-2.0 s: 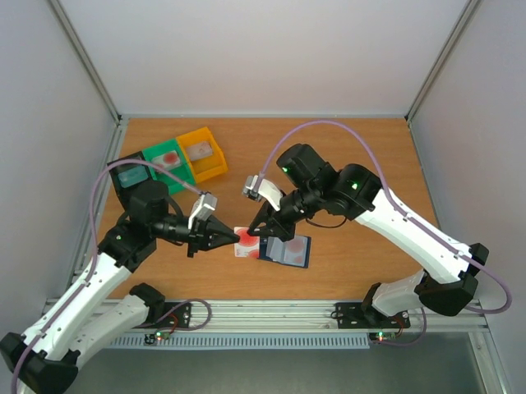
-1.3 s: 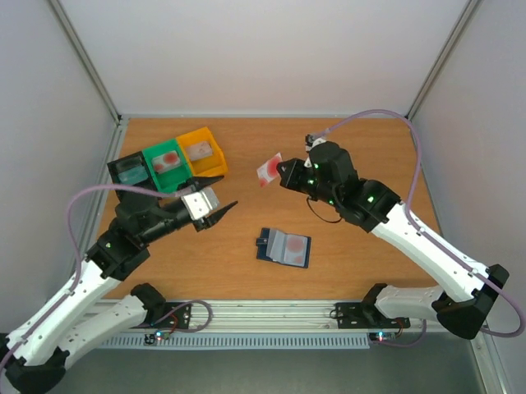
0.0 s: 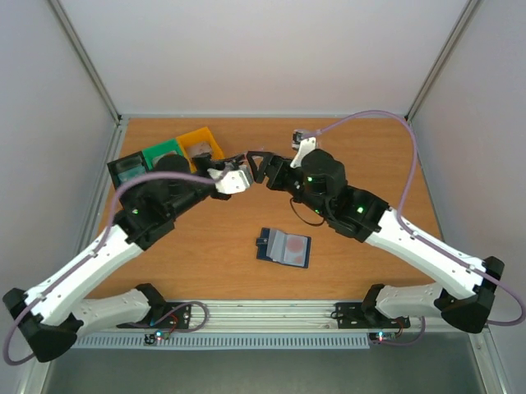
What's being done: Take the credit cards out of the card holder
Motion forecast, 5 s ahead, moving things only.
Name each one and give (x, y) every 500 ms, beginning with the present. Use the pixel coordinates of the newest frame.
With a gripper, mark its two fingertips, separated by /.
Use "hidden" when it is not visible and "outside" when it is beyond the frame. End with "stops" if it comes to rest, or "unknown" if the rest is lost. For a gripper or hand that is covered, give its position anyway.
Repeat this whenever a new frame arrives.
red and white credit card: (246, 163) (247, 185) (247, 200) (244, 206) (245, 211) (247, 218) (249, 225) hidden hidden (167, 163) (167, 164)
robot's left gripper: (242, 156)/(242, 156) (244, 190)/(244, 190) (246, 203)/(246, 203) (245, 208)/(245, 208) (245, 211)/(243, 227) (243, 227)/(242, 234) (246, 227)/(245, 231) (240, 213)/(240, 213) (175, 173)/(175, 173) (162, 152)/(162, 152) (159, 155)/(159, 155)
robot's right gripper: (247, 160)/(273, 154) (263, 214)/(272, 172) (246, 208)/(246, 198) (258, 209)/(258, 201) (256, 206)/(256, 206) (255, 223)/(255, 223) (255, 221)/(255, 221) (262, 234)/(262, 197) (280, 215)/(293, 180) (279, 213)/(291, 178) (276, 213)/(289, 178)

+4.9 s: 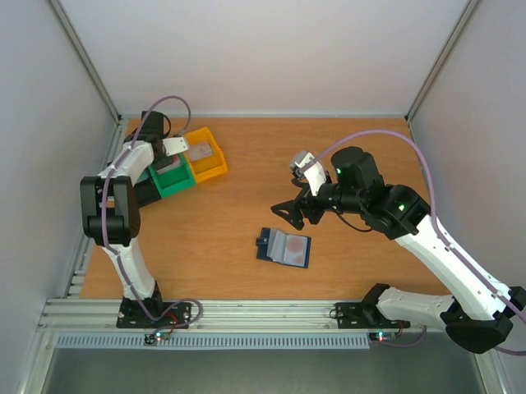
robot's left gripper: (160, 155)/(160, 155) (160, 155)/(160, 156) (158, 151)/(162, 161) (159, 145)/(167, 163) (159, 127)/(181, 148) (225, 237)/(243, 241) (254, 252)/(272, 246) (273, 251)/(273, 251) stops
robot's right gripper: (276, 213)/(289, 178) (275, 213)/(287, 179) (274, 215)/(285, 180) (275, 219)/(285, 185) (299, 205)/(325, 186) (300, 247)/(313, 243) (296, 250)/(304, 248) (290, 249)/(295, 247) (291, 241)/(298, 240) (302, 251)/(310, 248) (297, 252)/(311, 247)

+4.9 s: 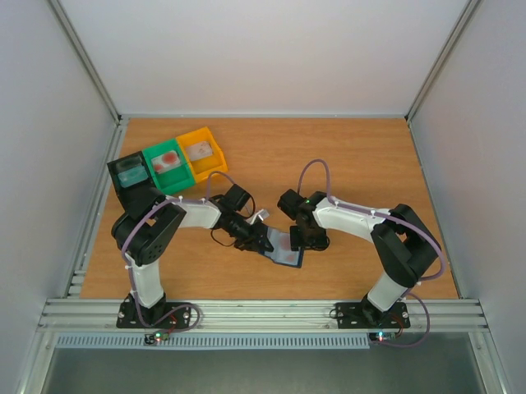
red and white credit card: (288, 249) (283, 247) (280, 248) (276, 247) (277, 247) (277, 247) (276, 246) (278, 246) (283, 247) (291, 245) (306, 237)
dark blue card holder: (279, 247) (279, 248) (281, 248) (281, 247) (281, 247) (281, 247) (281, 247) (282, 247) (283, 247) (288, 245) (302, 236)
robot's left gripper: (272, 251)/(273, 250) (269, 252)/(270, 252) (272, 252)/(273, 252) (272, 252)/(273, 251) (272, 251)/(273, 251) (272, 251)/(274, 251) (272, 251)/(274, 251) (272, 251)/(274, 251) (272, 251)/(274, 251) (270, 252)/(277, 249) (274, 244)/(283, 239)
robot's right gripper: (297, 252)/(311, 247) (289, 253)/(308, 246) (283, 245)/(302, 238) (278, 246)/(295, 239) (276, 238)/(289, 233) (274, 238)/(285, 234) (278, 242)/(290, 237) (271, 237)/(283, 231) (283, 244)/(288, 242) (291, 244)/(291, 244) (307, 235)/(307, 235)

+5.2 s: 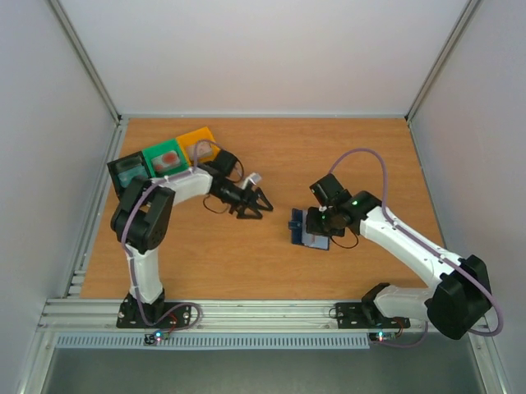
red and white credit card: (313, 231) hidden hidden hidden (284, 184) (281, 184) (282, 185) (282, 180) (281, 187) stops
dark blue card holder: (310, 229) (312, 223) (292, 201) (286, 190) (284, 184) (277, 185) (272, 181) (270, 174) (270, 181) (269, 182) (276, 185)
robot's left gripper: (263, 217)/(273, 210) (256, 169)/(266, 169) (267, 196)/(283, 200) (272, 191)/(287, 197) (269, 187)/(281, 194) (268, 185)/(269, 186) (266, 182)/(267, 183) (263, 177)/(264, 178) (261, 181)/(262, 182) (252, 173)/(259, 177) (252, 171)/(259, 178)
robot's right gripper: (312, 228)/(312, 228) (313, 218)/(313, 218) (295, 201)/(295, 201) (284, 186)/(284, 186) (282, 182)/(282, 182) (279, 184)/(279, 184) (280, 194)/(299, 187) (279, 202)/(296, 184) (284, 193)/(291, 178) (287, 188)/(287, 187) (295, 190)/(295, 190)

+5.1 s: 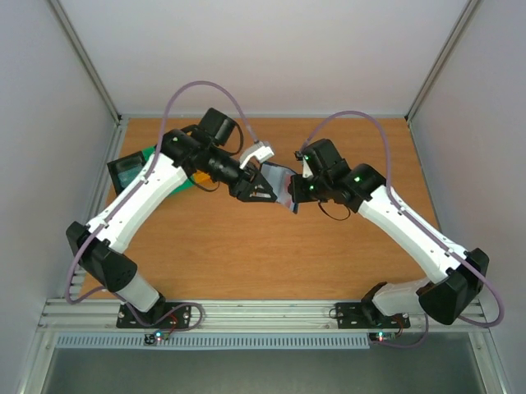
red and white credit card: (286, 189) (278, 190) (274, 192) (272, 190) (271, 187) (261, 183) (249, 181) (254, 192) (261, 205) (264, 217) (270, 214)
dark blue card holder: (278, 186) (265, 186) (262, 188) (265, 188) (270, 189) (277, 192) (283, 215) (286, 239) (288, 244) stops
robot's left gripper: (270, 190)/(274, 198) (263, 184)/(269, 187) (266, 186)/(268, 188) (264, 188)/(264, 188) (264, 183)/(264, 183) (256, 182)/(256, 182) (240, 180)/(240, 180) (246, 184)/(246, 184) (254, 206)/(254, 206) (258, 216)/(258, 216) (258, 216)/(258, 216)
robot's right gripper: (290, 190)/(291, 189) (276, 190)/(277, 189) (275, 191)/(275, 190) (274, 192)/(274, 191) (275, 193)/(279, 186) (281, 192)/(281, 192) (288, 209)/(288, 209) (292, 237)/(309, 236) (299, 207)/(314, 183) (273, 214)/(275, 200) (271, 209)/(271, 209)

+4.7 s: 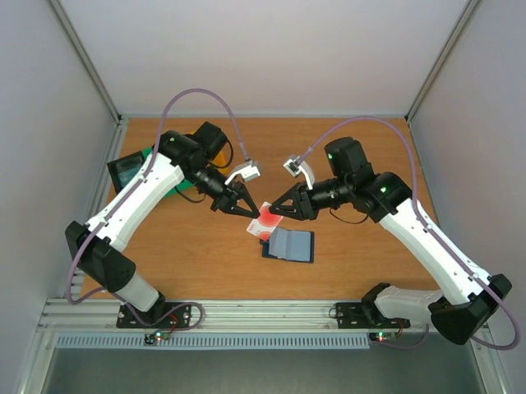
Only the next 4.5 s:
red and white credit card: (265, 221) (273, 210) (283, 185) (273, 163) (269, 155) (262, 164) (260, 188) (261, 206) (264, 208) (263, 218)
robot's left gripper: (258, 216)/(258, 216) (259, 216)/(259, 216) (233, 174)/(240, 200) (269, 174)/(262, 200) (272, 146)/(271, 156) (263, 159)/(263, 160) (256, 183)/(256, 183) (259, 203)/(259, 204) (255, 212)/(255, 226) (254, 218)/(254, 222)
robot's right gripper: (271, 211)/(272, 206) (272, 208)/(272, 208) (292, 173)/(292, 173) (286, 160)/(286, 160) (284, 153)/(284, 153) (282, 151)/(287, 151) (273, 203)/(284, 166) (267, 207)/(266, 205) (270, 210)/(270, 210) (270, 220)/(270, 220)

